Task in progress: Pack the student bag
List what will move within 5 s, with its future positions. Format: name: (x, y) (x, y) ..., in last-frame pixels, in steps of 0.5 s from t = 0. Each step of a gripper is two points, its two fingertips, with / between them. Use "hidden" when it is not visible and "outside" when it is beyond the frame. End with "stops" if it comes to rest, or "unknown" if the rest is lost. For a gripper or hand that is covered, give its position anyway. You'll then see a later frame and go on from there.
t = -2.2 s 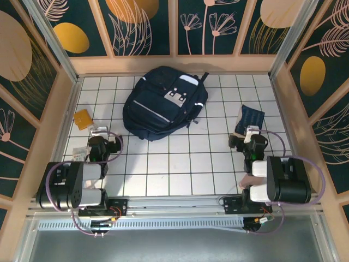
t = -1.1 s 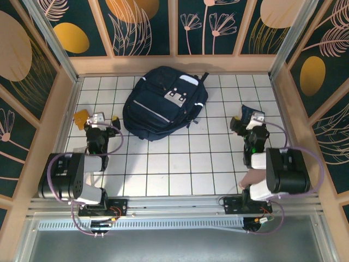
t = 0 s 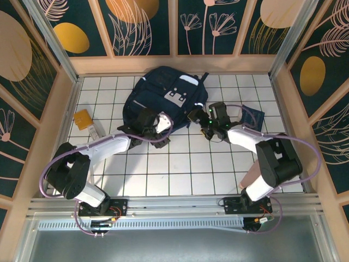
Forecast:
navy blue backpack: (165, 103) (168, 105) (172, 107) (175, 109) (179, 113) (180, 114) stops
robot's left gripper: (155, 122)/(166, 138) (164, 124)/(164, 124) (167, 120)/(167, 120) (170, 126)/(170, 126) (170, 129)/(170, 129) (169, 132)/(170, 132) (170, 133)/(170, 133) stops
robot's right gripper: (191, 118)/(201, 130) (203, 118)/(213, 130) (199, 125)/(209, 121) (202, 133)/(207, 128) (199, 131)/(203, 127) (200, 131)/(206, 127) (198, 131)/(203, 127) (201, 128)/(204, 126) (201, 126)/(203, 125) (194, 134)/(197, 131) (197, 133)/(201, 128)

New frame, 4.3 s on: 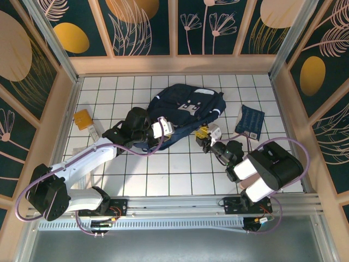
robot's left gripper: (170, 133)/(170, 133) (170, 134)/(170, 134) (170, 134)/(170, 134) (171, 134)/(171, 134) (171, 138)/(171, 139) (174, 131)/(177, 142) (169, 138)/(176, 144) (177, 157)/(185, 157) (182, 159)/(193, 158) (181, 155)/(185, 154) (182, 152)/(188, 151)
robot's right gripper: (196, 131)/(199, 128) (196, 133)/(201, 128) (198, 132)/(199, 131) (199, 131)/(199, 131) (185, 141)/(185, 141) (184, 149)/(184, 149) (185, 158)/(185, 157) (191, 144)/(202, 150) (192, 136)/(199, 148) (189, 141)/(192, 146) (192, 140)/(192, 141)

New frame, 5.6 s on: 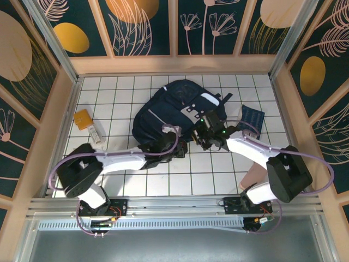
navy blue backpack: (179, 115) (187, 116) (188, 116) (190, 119) (190, 120) (190, 116) stops
robot's left gripper: (185, 146)/(185, 146) (167, 148)/(167, 148) (160, 153)/(160, 153) (172, 153)/(172, 153) (173, 152)/(173, 152) (139, 137)/(139, 137) (159, 137)/(164, 141) (161, 146)/(166, 150) (156, 145)/(161, 150) (153, 142)/(159, 147) (157, 138)/(163, 144)
robot's right gripper: (195, 138)/(195, 138) (207, 131)/(207, 131) (208, 125)/(212, 128) (191, 137)/(201, 147) (193, 148)/(194, 149) (197, 140)/(197, 140) (203, 137)/(203, 137) (190, 138)/(197, 136) (186, 144)/(187, 135) (184, 141)/(184, 141) (189, 137)/(189, 137)

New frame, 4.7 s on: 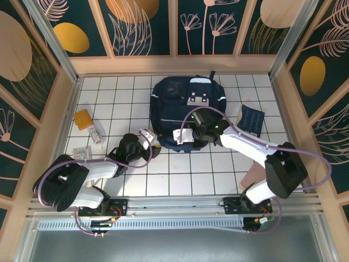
navy blue backpack: (188, 113) (189, 115) (191, 119) (193, 121) (192, 121) (191, 123) (191, 126) (191, 129) stops
robot's left gripper: (153, 140)/(160, 146) (160, 140)/(164, 145) (167, 144)/(170, 151) (171, 147)/(171, 147) (159, 137)/(159, 137) (153, 133)/(153, 133) (162, 141)/(162, 141) (166, 145)/(166, 145) (167, 146)/(167, 146) (162, 145)/(164, 147) (161, 149)/(166, 156)
robot's right gripper: (185, 138)/(185, 137) (193, 140)/(193, 140) (196, 147)/(195, 147) (197, 150)/(197, 150) (197, 149)/(197, 149) (198, 154)/(196, 147) (178, 155)/(179, 143) (178, 155)/(180, 146) (175, 159)/(178, 149) (181, 162)/(182, 152) (198, 170)/(196, 159)

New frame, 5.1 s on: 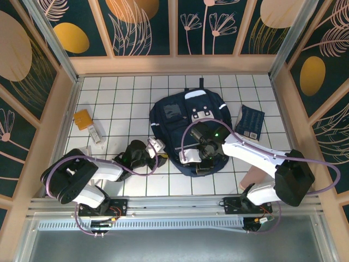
navy blue backpack: (191, 131) (191, 130) (191, 129) (192, 129) (194, 131) (193, 131) (192, 130) (190, 132) (188, 131) (186, 131) (184, 129)
robot's left gripper: (162, 149)/(167, 156) (162, 151)/(167, 158) (163, 151)/(168, 158) (165, 147)/(168, 151) (167, 145)/(169, 147) (160, 139)/(160, 139) (153, 128)/(155, 129) (161, 122)/(166, 131) (190, 146)/(189, 157) (189, 143)/(189, 154) (188, 139)/(189, 152)
robot's right gripper: (198, 171)/(196, 160) (195, 167)/(195, 167) (193, 158)/(193, 158) (194, 159)/(194, 159) (196, 162)/(196, 162) (197, 162)/(197, 162) (194, 158)/(194, 157) (192, 139)/(207, 131) (222, 136)/(229, 141) (213, 141)/(221, 146) (208, 135)/(208, 135)

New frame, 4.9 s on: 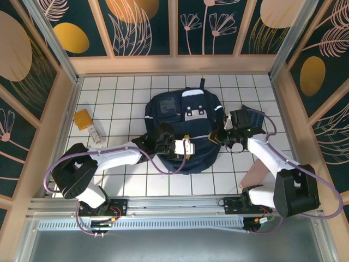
navy blue backpack: (185, 130) (183, 128) (182, 127) (183, 121) (175, 117) (170, 115) (174, 108) (175, 109) (174, 111) stops
robot's left gripper: (189, 141)/(189, 154) (186, 132)/(188, 146) (184, 138)/(188, 156) (178, 131)/(178, 131) (160, 100)/(161, 101) (159, 95)/(159, 95) (173, 86)/(174, 87) (175, 90)/(176, 90) (172, 92)/(173, 93) (172, 98)/(173, 98) (173, 109)/(174, 109)
robot's right gripper: (210, 138)/(210, 138) (206, 126)/(206, 126) (205, 121)/(205, 121) (203, 117)/(203, 117) (206, 109)/(213, 118) (197, 139)/(209, 144) (148, 168)/(157, 158) (139, 155)/(154, 143) (189, 151)/(209, 155) (242, 127)/(255, 141) (257, 133)/(263, 141)

